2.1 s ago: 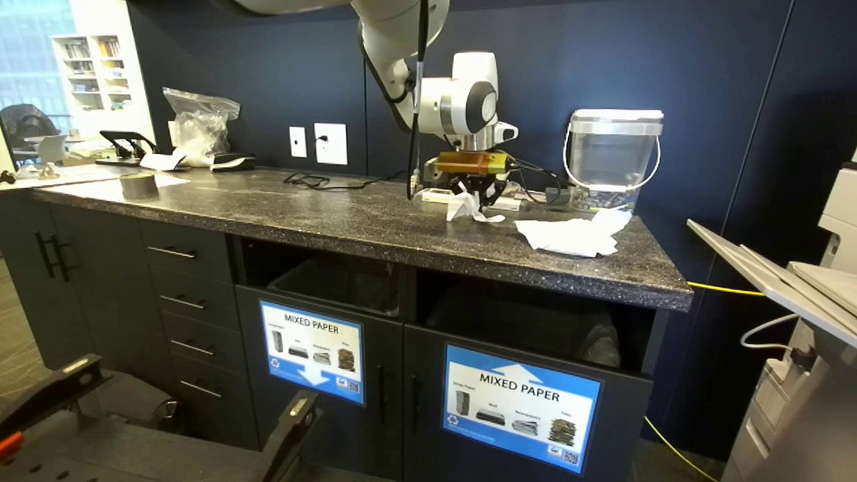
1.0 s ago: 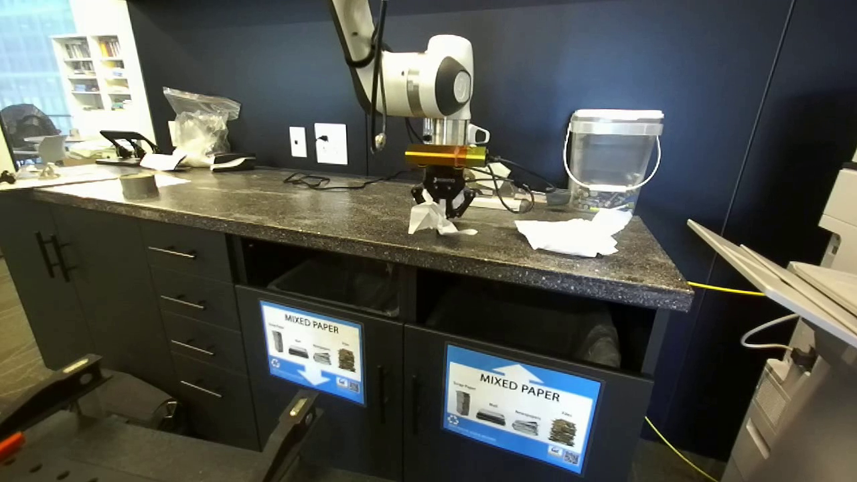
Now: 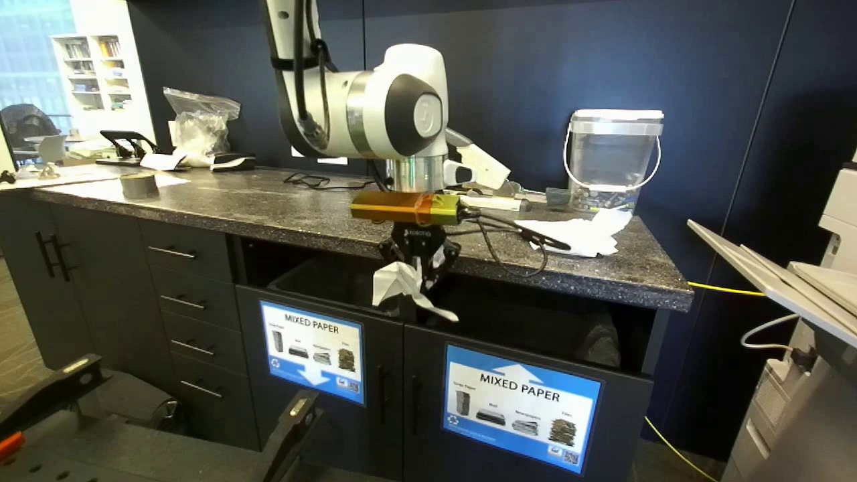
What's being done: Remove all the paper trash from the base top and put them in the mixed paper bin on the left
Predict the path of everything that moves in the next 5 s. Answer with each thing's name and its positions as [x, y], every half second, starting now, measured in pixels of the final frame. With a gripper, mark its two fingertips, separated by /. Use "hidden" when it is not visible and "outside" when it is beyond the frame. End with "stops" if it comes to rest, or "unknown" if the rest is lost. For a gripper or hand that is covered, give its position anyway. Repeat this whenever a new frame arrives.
small crumpled white paper: [404, 285] [415, 326] [434, 344] [460, 343] [477, 328] [478, 325] [475, 319] [469, 319] [467, 319] hidden hidden
gripper: [425, 296]/[418, 296] [435, 327]/[429, 326] [450, 334]/[444, 333] [470, 328]/[464, 327] [476, 319]/[470, 319] [477, 310]/[472, 309] [471, 313]/[466, 312] [466, 315]/[462, 314] [472, 318]/[458, 314] [497, 325]/[464, 315] [490, 326]/[455, 314]

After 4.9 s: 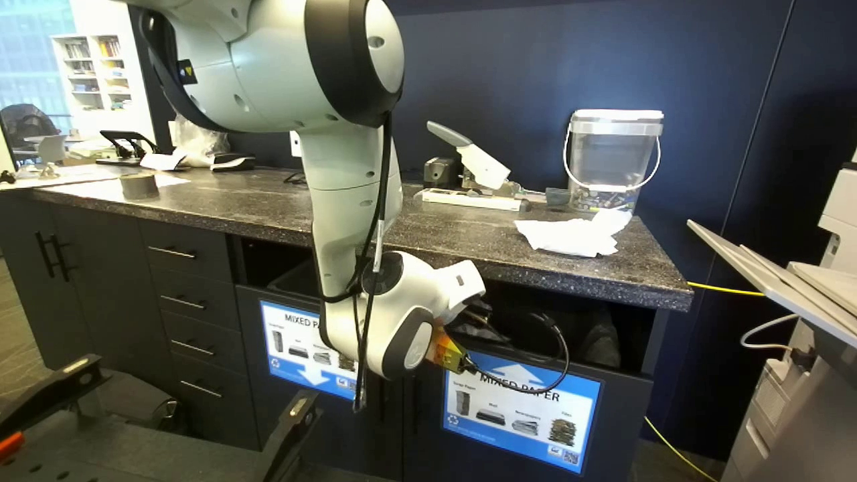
gripper: [494, 325]/[459, 314] [477, 329]/[441, 317] [476, 323]/[439, 315] [474, 318]/[434, 314] [448, 303]/[405, 302] [471, 269]/[421, 267] [525, 199]/[471, 200] [569, 187]/[516, 188] [579, 217]/[538, 212] [583, 226]/[557, 219] [588, 223]/[573, 212]

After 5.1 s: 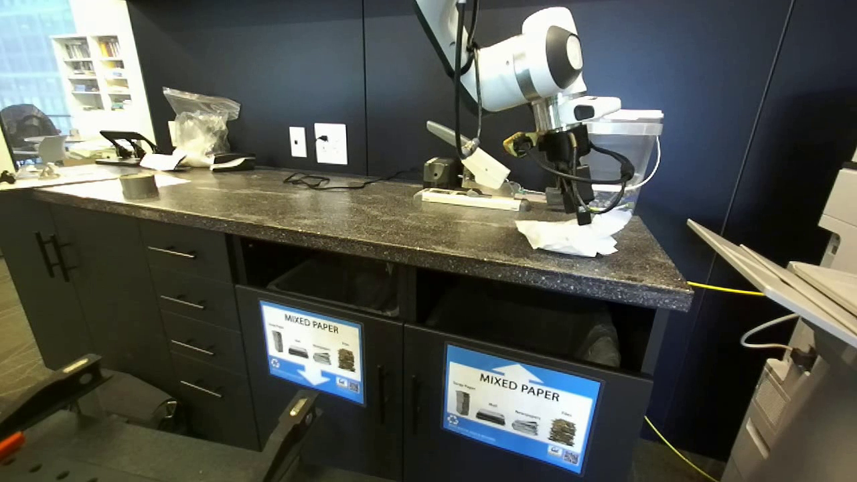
large crumpled white paper: [574, 234] [575, 234] [576, 234] [551, 228] [526, 222] [501, 217] [467, 224] [441, 239] [412, 276] [390, 321] [412, 329]
gripper: [588, 223]/[575, 213] [595, 240]/[586, 230] [595, 255]/[587, 244] [587, 249]/[583, 245] [560, 241]/[557, 240] [525, 237]/[522, 236] [484, 242]/[480, 241] [463, 253]/[459, 252] [433, 286]/[428, 286] [411, 319]/[406, 319] [433, 330]/[429, 329]

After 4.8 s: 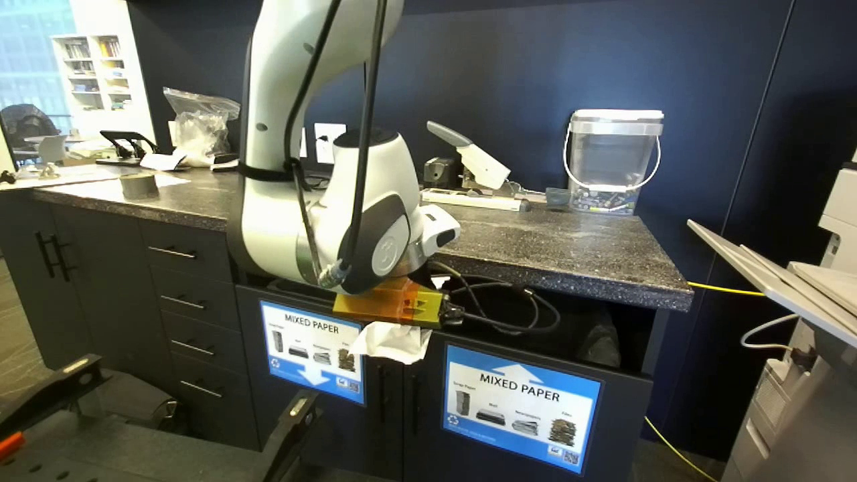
large crumpled white paper: [399, 329] [430, 329] [444, 325] [456, 320] [464, 316] [467, 313] [474, 312] stops
gripper: [420, 327]/[415, 327] [453, 325]/[449, 325] [472, 321]/[468, 321] [476, 323]/[473, 322] [478, 315]/[474, 315] [482, 312]/[469, 310] [479, 311]/[445, 302] [507, 318]/[470, 308] [498, 323]/[463, 309] [481, 330]/[466, 323] [483, 325]/[480, 323]

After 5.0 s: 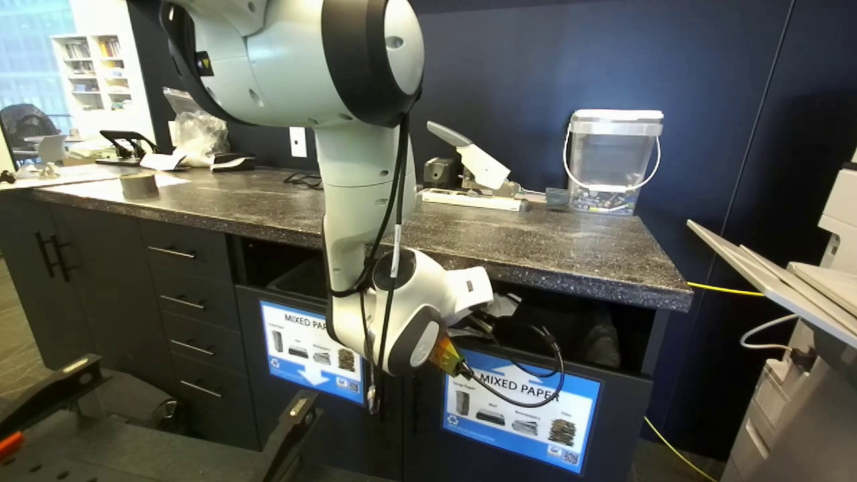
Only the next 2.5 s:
gripper: [483, 325]/[480, 323] [485, 319]/[482, 317] [475, 318]/[468, 312] [487, 327]/[465, 308] [490, 330]/[461, 308] [482, 324]/[448, 306]

